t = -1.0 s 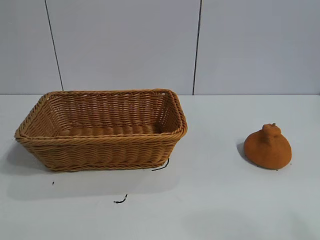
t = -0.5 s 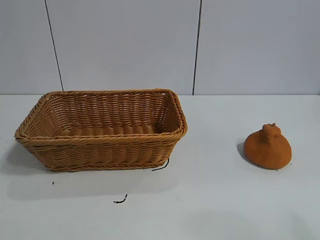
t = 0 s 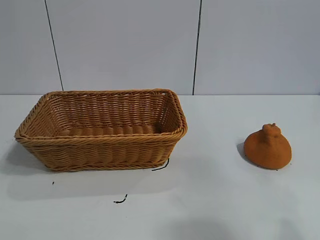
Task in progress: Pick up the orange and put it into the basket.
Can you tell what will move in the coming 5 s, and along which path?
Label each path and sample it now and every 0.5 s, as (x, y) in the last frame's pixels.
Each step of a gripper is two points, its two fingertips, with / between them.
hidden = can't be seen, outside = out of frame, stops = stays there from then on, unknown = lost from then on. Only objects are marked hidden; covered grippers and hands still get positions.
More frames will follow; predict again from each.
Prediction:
orange with knobbed top: (267, 148) (267, 148) (267, 148) (268, 146) (243, 132) (190, 105) (137, 79) (120, 85) (121, 106) (122, 127) (122, 130)
black robot gripper: outside outside (267, 107)/(312, 112) (256, 143)/(292, 143) (232, 135)/(261, 130) (180, 108)/(206, 101) (129, 81)/(152, 72) (129, 70)/(156, 62) (153, 66)/(188, 61) (178, 62)/(220, 60) (247, 63)/(289, 63)

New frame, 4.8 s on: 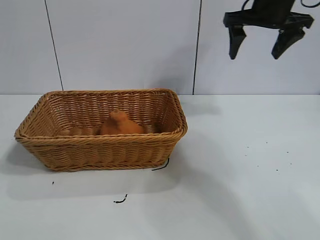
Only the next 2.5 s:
black robot gripper: (233, 59)/(275, 59) (278, 71)/(318, 71) outside outside outside outside

